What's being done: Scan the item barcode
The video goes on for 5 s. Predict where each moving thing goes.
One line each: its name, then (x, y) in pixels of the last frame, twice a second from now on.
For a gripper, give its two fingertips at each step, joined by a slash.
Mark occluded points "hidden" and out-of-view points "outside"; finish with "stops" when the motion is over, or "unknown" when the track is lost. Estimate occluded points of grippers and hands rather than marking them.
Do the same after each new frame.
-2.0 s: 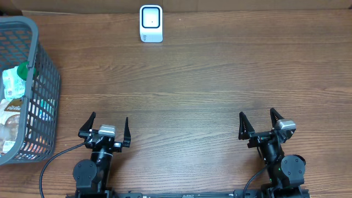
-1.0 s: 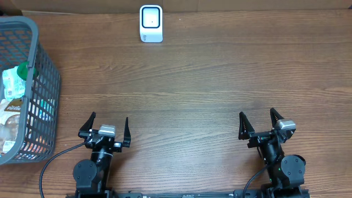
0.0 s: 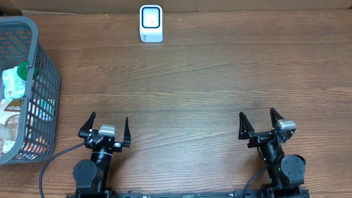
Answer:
robot's left gripper: (95, 113)/(126, 118) (95, 113)/(126, 118) (95, 113)/(126, 118) (95, 113)/(126, 118) (95, 113)/(126, 118) (96, 114)/(126, 117) (94, 116)/(124, 118) (87, 101)/(119, 101) (84, 86)/(116, 82) (92, 62)/(122, 58) (81, 37)/(114, 34)

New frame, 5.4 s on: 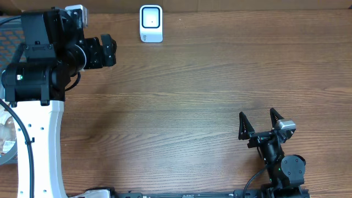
green-lidded jar: hidden hidden (27, 73) (27, 73) (27, 73) hidden hidden hidden hidden (20, 67) (12, 45)
robot's left gripper: (84, 48)/(115, 44) (81, 53)/(112, 48) outside/(31, 18) outside outside/(15, 57) (14, 75)/(33, 61) (15, 75)/(36, 60) (22, 77)/(40, 65) (25, 76)/(37, 67) (9, 65)/(22, 54) outside/(9, 31)

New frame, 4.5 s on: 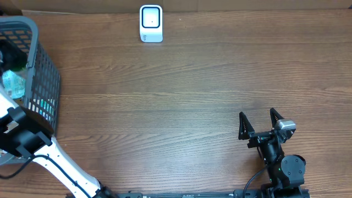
green-lidded jar: (20, 67) (12, 45) (76, 14) (143, 58) (175, 76) (199, 82) (207, 86) (211, 90) (214, 93) stops
robot's left gripper: (9, 65)/(22, 54) outside/(9, 31) (56, 12)/(77, 8) (140, 46)/(158, 47) (168, 66)/(184, 68) (190, 72)/(205, 75) (207, 87)/(221, 91) (200, 84)/(225, 91) (170, 36)/(200, 40) (90, 27)/(124, 20) outside/(17, 34)

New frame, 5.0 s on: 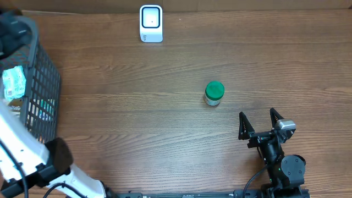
small teal tissue pack: (42, 109) (42, 109) (42, 109) (42, 109) (42, 109) (38, 104) (12, 79) (29, 55) (121, 53) (162, 77) (192, 98)
robot's left gripper: outside/(17, 34) outside/(10, 75) (24, 110)/(37, 97) (35, 115)/(46, 105) (41, 110)/(47, 105) (42, 105)/(42, 105) (4, 76)/(4, 76) outside (133, 49)/(133, 49) (182, 77)/(183, 77) (186, 92)/(199, 88)

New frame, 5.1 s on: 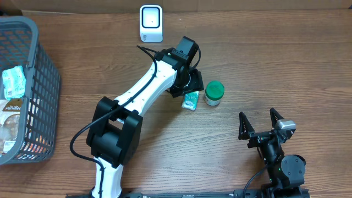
large light-teal wipes packet: (14, 83) (14, 83) hidden (14, 83) (14, 83) (14, 83) (14, 83) (14, 83) hidden (38, 42) (145, 100)
robot's left gripper: (185, 92)/(201, 88) (161, 61)/(177, 57) (66, 38)/(83, 28) (4, 73)/(16, 58) outside/(7, 74) outside/(12, 74) (13, 92)/(28, 85) (20, 88)/(20, 88) outside (57, 45)/(57, 45) (152, 81)/(152, 81)

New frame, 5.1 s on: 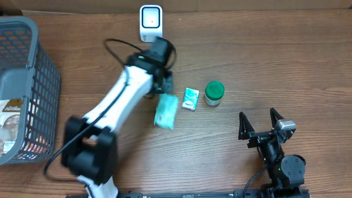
large light-teal wipes packet: (166, 111) (175, 127) (175, 127) (175, 122) (175, 118) (174, 113) (172, 109) stops
robot's left gripper: (160, 87)/(160, 87) (168, 92)/(169, 92) (175, 97)/(178, 98) (179, 120)/(179, 121) (178, 123)/(178, 123) (173, 109)/(174, 109) (155, 55)/(167, 57) (65, 41)/(78, 37) outside outside/(3, 96) outside/(25, 108)

